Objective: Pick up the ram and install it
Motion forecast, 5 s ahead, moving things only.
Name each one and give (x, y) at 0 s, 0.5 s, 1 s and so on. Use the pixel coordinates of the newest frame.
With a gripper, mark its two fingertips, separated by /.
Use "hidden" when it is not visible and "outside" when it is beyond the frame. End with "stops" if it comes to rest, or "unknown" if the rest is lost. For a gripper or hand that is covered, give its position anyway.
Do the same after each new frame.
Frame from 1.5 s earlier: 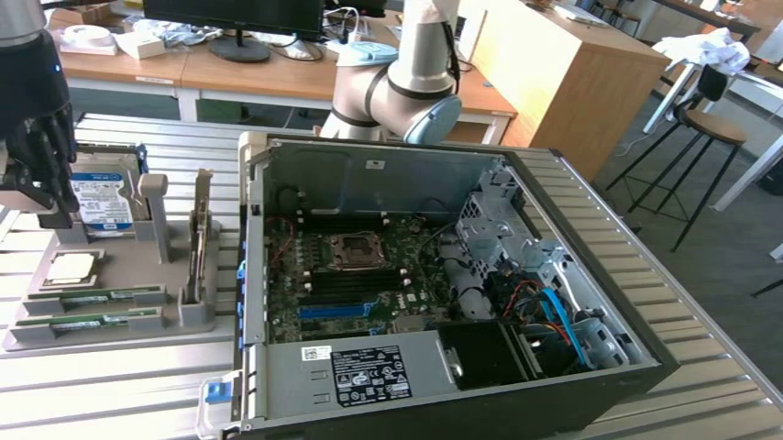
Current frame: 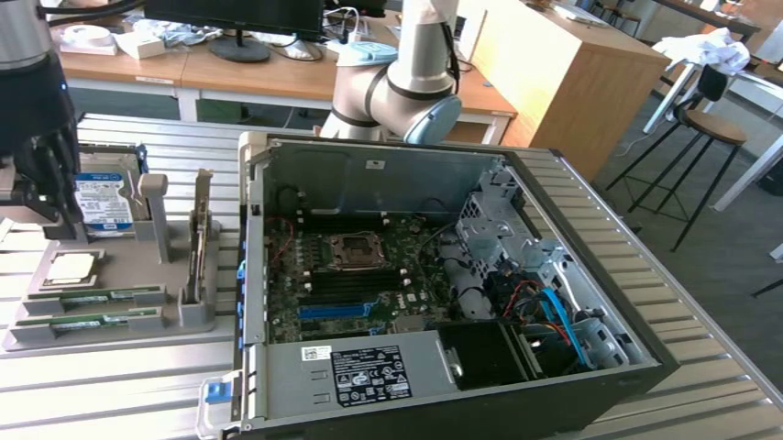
black robot gripper: (60, 237)/(70, 222) (62, 242)/(71, 227) (63, 245)/(73, 230) (65, 247)/(75, 232) (66, 250)/(75, 235) (67, 253)/(76, 238) (68, 254)/(77, 240) stops

